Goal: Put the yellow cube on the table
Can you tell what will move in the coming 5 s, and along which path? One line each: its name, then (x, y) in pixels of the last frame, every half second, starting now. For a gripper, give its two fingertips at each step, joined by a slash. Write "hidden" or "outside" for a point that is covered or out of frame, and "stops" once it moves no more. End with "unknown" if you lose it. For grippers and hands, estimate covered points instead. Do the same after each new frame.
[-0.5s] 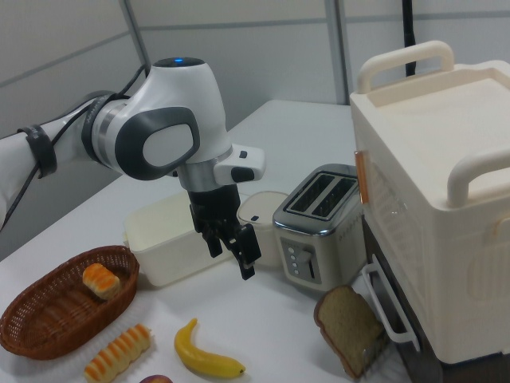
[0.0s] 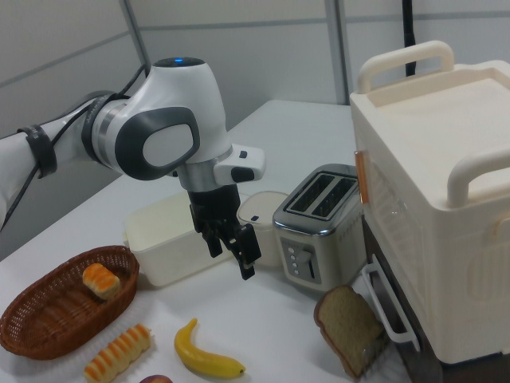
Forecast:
gripper: (249, 276)/(220, 256) (249, 276)/(220, 256) (249, 276)/(219, 256) (247, 279)/(217, 260) (242, 287)/(212, 268) (235, 296)/(205, 279) (295, 334)/(260, 308) outside outside outside outside

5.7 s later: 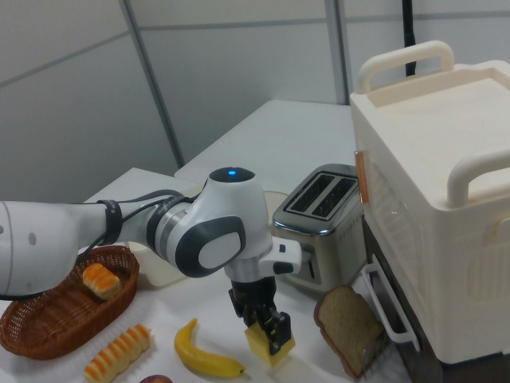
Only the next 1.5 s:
gripper: (277, 352)/(259, 338) (283, 356)/(254, 336) (270, 304)/(240, 282) (253, 279)/(222, 253)

